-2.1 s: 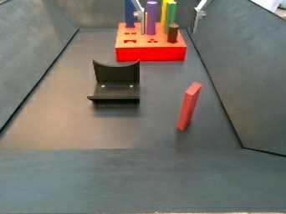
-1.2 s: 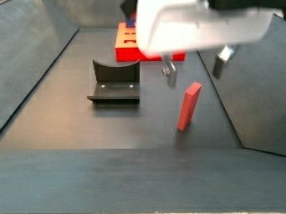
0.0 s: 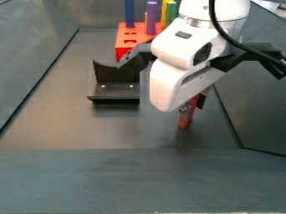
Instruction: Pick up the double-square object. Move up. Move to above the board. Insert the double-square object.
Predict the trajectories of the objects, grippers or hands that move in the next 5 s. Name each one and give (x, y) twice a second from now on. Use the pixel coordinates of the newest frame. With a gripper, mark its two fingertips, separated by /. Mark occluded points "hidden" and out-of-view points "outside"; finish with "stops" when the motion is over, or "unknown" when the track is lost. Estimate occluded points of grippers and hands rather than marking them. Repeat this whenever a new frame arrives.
red double-square block: (191, 105) (193, 101) (194, 94) (199, 79) (206, 63) (216, 41) (226, 16) (229, 6) hidden hidden hidden
gripper: (186, 116)/(197, 108) (189, 117)/(199, 108) (189, 109)/(200, 100) (192, 97)/(203, 88) (199, 79)/(212, 72) (209, 56)/(222, 49) (222, 24)/(236, 18) outside outside outside outside

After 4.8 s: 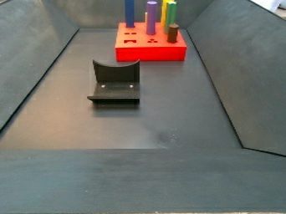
red double-square block: hidden hidden hidden hidden hidden (132, 9) (128, 19) (128, 19) (128, 19) (126, 18) (125, 18)
gripper: outside outside outside outside outside (124, 11)/(135, 13) (122, 23)/(132, 25) (126, 23)/(136, 24) (122, 24)/(133, 24) (118, 26)/(129, 26) (120, 22)/(130, 23)

